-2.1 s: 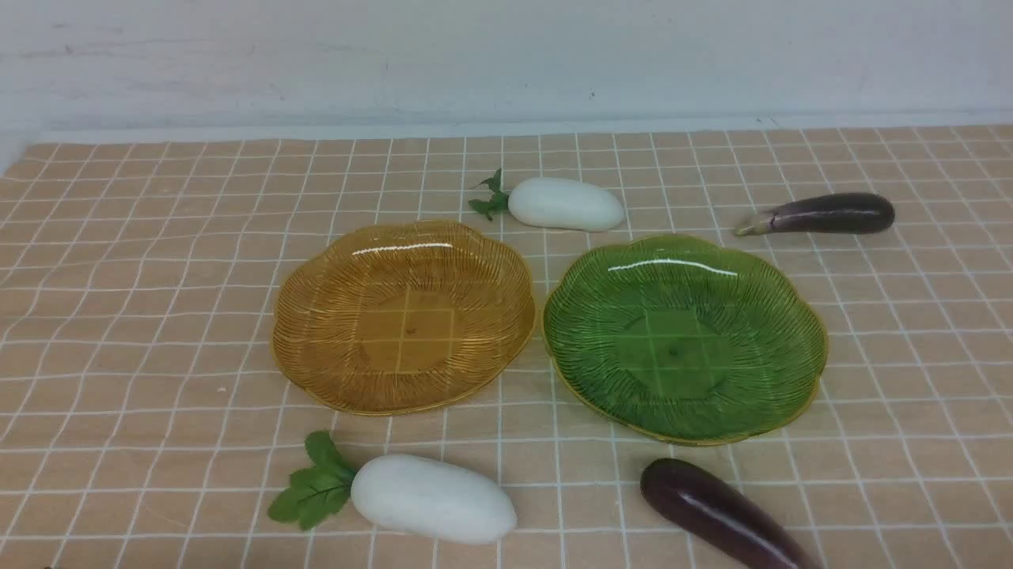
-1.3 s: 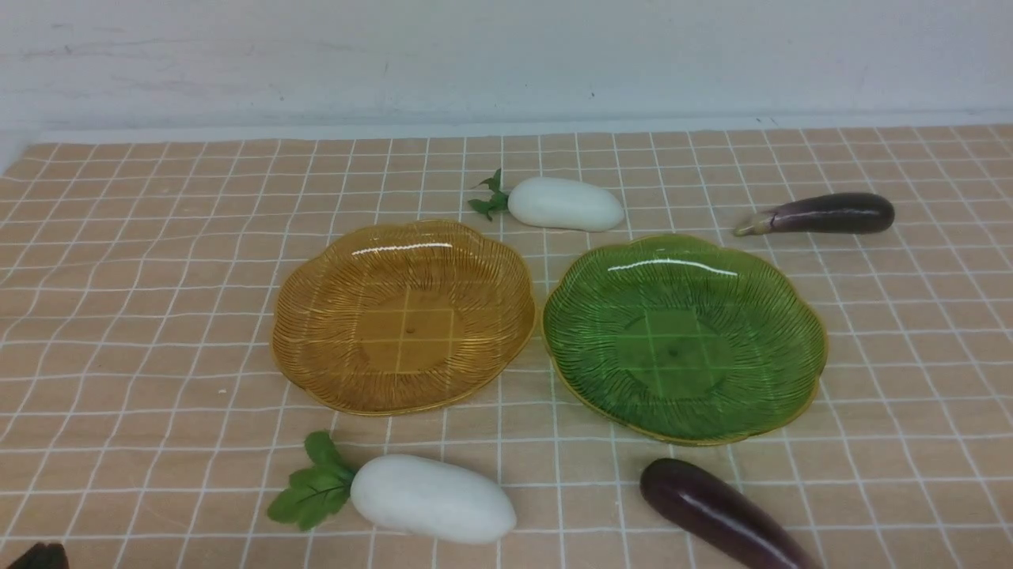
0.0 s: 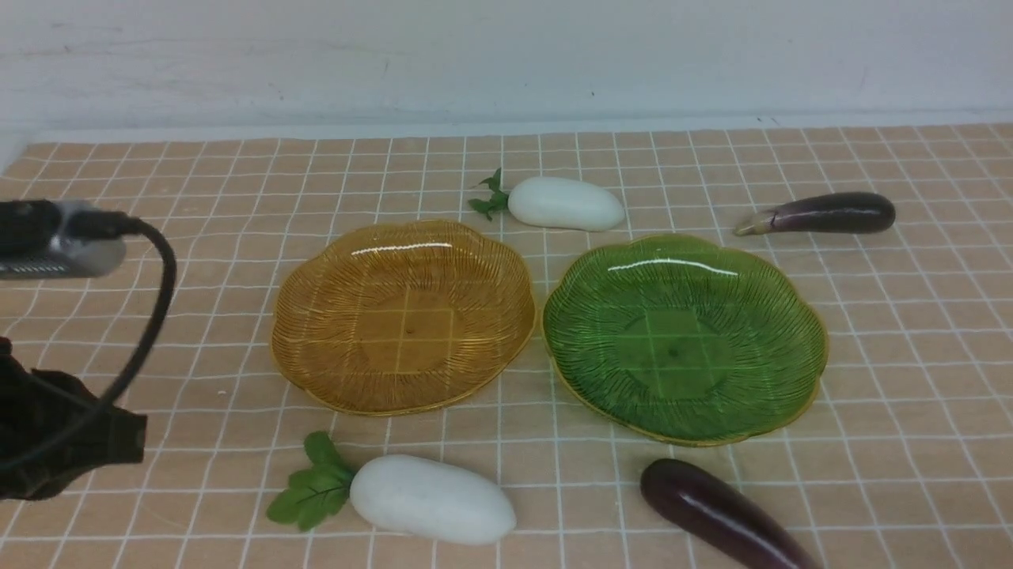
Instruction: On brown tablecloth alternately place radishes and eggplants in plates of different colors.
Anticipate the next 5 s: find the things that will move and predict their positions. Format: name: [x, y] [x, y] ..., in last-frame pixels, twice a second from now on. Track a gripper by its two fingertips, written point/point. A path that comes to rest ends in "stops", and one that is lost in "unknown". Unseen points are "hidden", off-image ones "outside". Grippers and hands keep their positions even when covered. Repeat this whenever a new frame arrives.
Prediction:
thick purple eggplant: [730, 520] [730, 520] [730, 520] [730, 526] [744, 437] [747, 298] [698, 322] [692, 329] stops
slim dark eggplant: [821, 213] [821, 213] [821, 213] [821, 213] [821, 213] [821, 213] [821, 213] [821, 213] [818, 217] [803, 239] [793, 267]
robot's left gripper: [122, 412]/[122, 412] [141, 460]/[141, 460] [141, 472]/[141, 472] [141, 470]/[141, 470] [141, 470]/[141, 470] [148, 469]/[148, 469] [148, 472]/[148, 472] [147, 478]/[147, 478] [147, 480]/[147, 480] [147, 485]/[147, 485] [149, 455]/[149, 455]
robot's right gripper: outside outside [808, 477]/[814, 474] [734, 566]/[785, 512] outside [734, 302]/[771, 290] [770, 233]/[837, 212] [896, 175]/[947, 198] [873, 174]/[914, 210] [821, 219]/[853, 239] [843, 229]/[890, 209]

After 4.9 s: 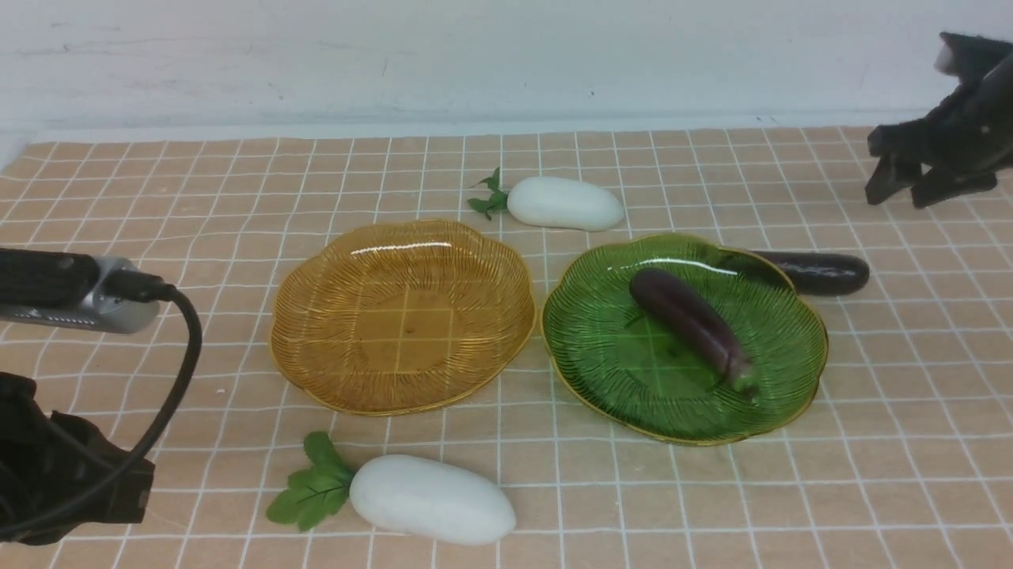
slim dark eggplant: [793, 272] [793, 253] [787, 253] [758, 231] [729, 208] [706, 248] [684, 303] [663, 359] [658, 370] stops
white radish with large leaves: [399, 493] [399, 493] [399, 493] [399, 493] [399, 493] [399, 493] [399, 493] [399, 493] [396, 493] [377, 492] [328, 300]
robot's left gripper: [148, 465]/[148, 465] [149, 450]/[149, 450] [149, 457]/[149, 457] [149, 456]/[149, 456] [166, 448]/[166, 448] [206, 441]/[206, 441] [376, 463]/[376, 464] [454, 451]/[456, 535] [430, 482]/[439, 532] [362, 265]/[394, 299] [387, 233]/[440, 284]
robot's right gripper: [860, 224]/[906, 212] [808, 261]/[843, 227] [792, 292]/[819, 260] [813, 142]/[855, 135] [695, 282]/[735, 278] [653, 380]/[708, 363] [842, 297]/[866, 285] outside outside outside outside

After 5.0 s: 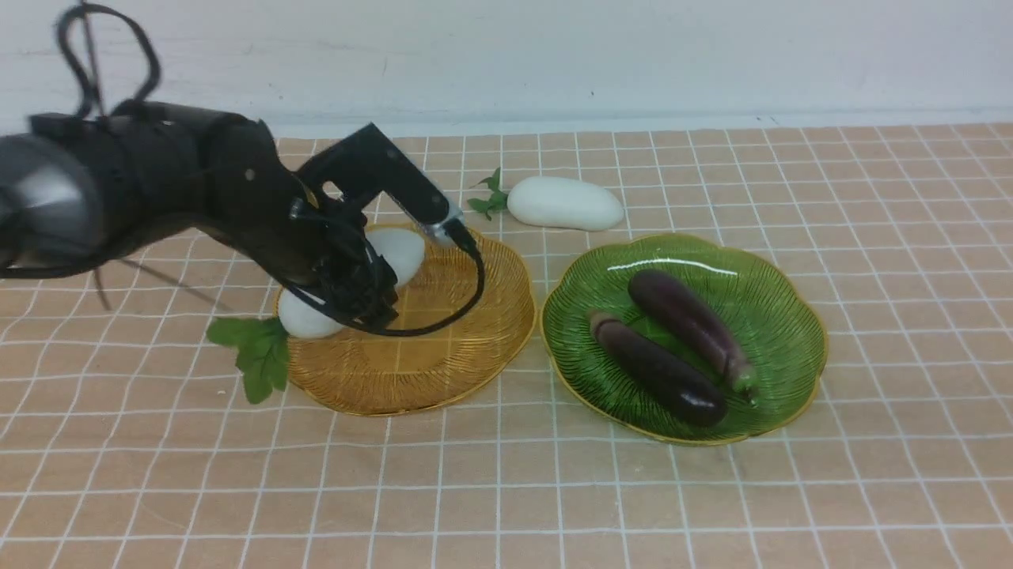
white radish with large leaves: [328, 300] [357, 320] [372, 334] stops
robot's left gripper: [387, 233]/[440, 284] [510, 67]/[513, 68] [572, 130]/[574, 132] [483, 92]/[487, 97] [377, 55]/[377, 55] [479, 154]/[484, 162] [535, 159]/[562, 198] [501, 176]/[528, 213] [513, 198]/[514, 199] [538, 155]/[538, 156] [542, 145]/[570, 189]
robot's right gripper: outside outside outside outside outside [998, 235]/[998, 235] [999, 235]/[999, 235] [1006, 233]/[1006, 233] [1006, 233]/[1006, 233] outside outside

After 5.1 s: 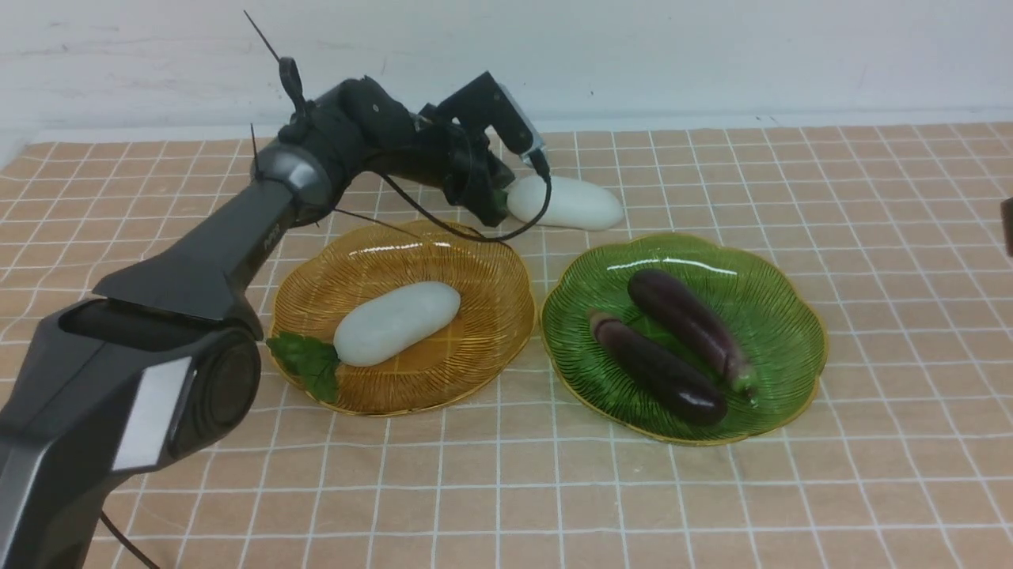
white radish with small leaves: [552, 202] [552, 202] [552, 202] [556, 195] [560, 184] [549, 174] [442, 160] [381, 209] [369, 265] [364, 286] [364, 286]
robot's left gripper: [545, 156]/[572, 201] [543, 173]/[570, 217] [546, 181]/[562, 206] [555, 174]/[571, 199] [486, 118]/[506, 136] [396, 134]/[422, 145] [364, 230]/[392, 236] [357, 241]/[390, 251] [316, 221]/[377, 230] [198, 4]/[198, 4] outside
robot's right gripper: outside outside [1011, 232]/[1011, 232] [1011, 232]/[1011, 232] [1009, 233]/[1009, 233] [979, 240]/[979, 240] [957, 244]/[957, 244] [957, 244]/[957, 244] [983, 240]/[983, 240] outside outside

